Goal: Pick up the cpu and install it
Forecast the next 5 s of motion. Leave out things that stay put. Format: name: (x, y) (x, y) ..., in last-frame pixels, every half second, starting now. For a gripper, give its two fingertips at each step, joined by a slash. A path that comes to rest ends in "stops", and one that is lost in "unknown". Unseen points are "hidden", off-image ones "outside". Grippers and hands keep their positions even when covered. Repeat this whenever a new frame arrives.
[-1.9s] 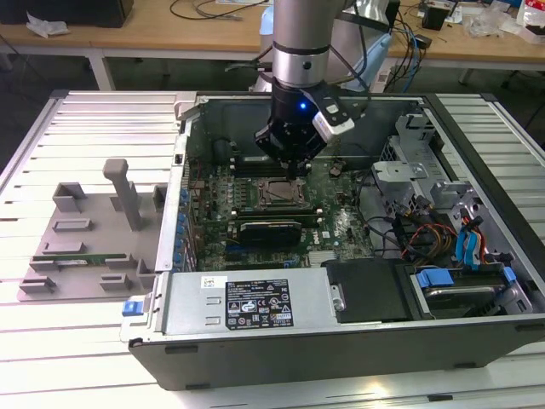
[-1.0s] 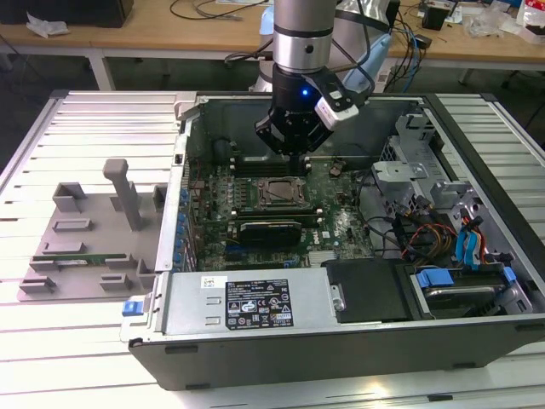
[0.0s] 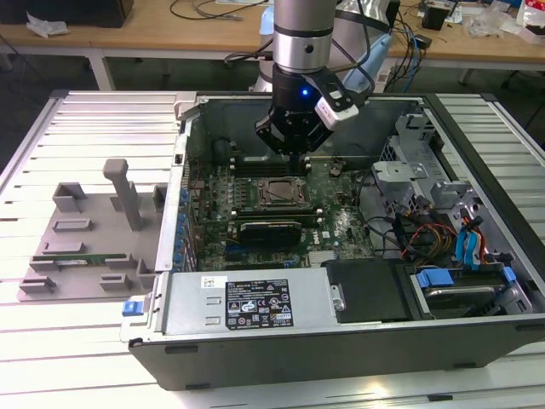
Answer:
gripper: (292, 171)/(292, 171) (292, 174)/(292, 174) (293, 180)/(293, 180) (294, 184)/(294, 184) (295, 190)/(295, 190) (293, 188)/(293, 188) (293, 186)/(292, 186) (292, 189)/(292, 189) (286, 193)/(286, 193) (274, 198)/(274, 198) (272, 203)/(272, 203)

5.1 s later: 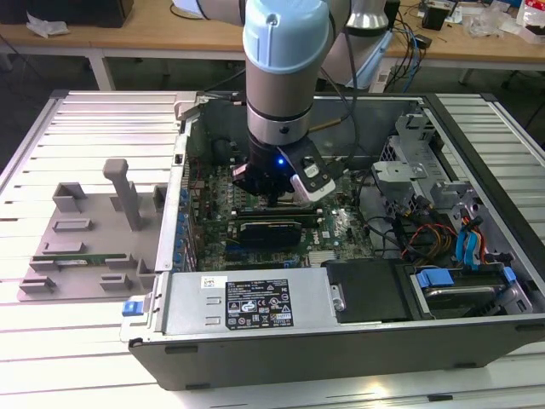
gripper: (272, 204)/(272, 204) (272, 207)/(272, 207) (272, 209)/(271, 209) (271, 212)/(271, 212) (271, 213)/(271, 213) (270, 213)/(270, 213) (268, 213)/(268, 213) (265, 211)/(265, 211) (259, 210)/(259, 210) stops

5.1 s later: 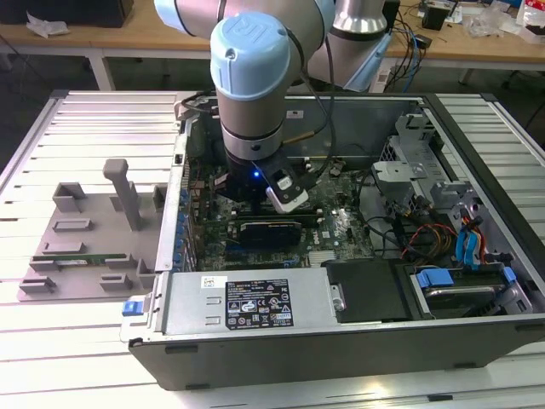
gripper: (256, 208)/(256, 208) (256, 206)/(256, 206) (259, 206)/(259, 206) (268, 204)/(267, 204) (275, 202)/(274, 202) (279, 201)/(279, 201) (282, 195)/(281, 195) (282, 191)/(282, 191) (282, 189)/(282, 189) stops

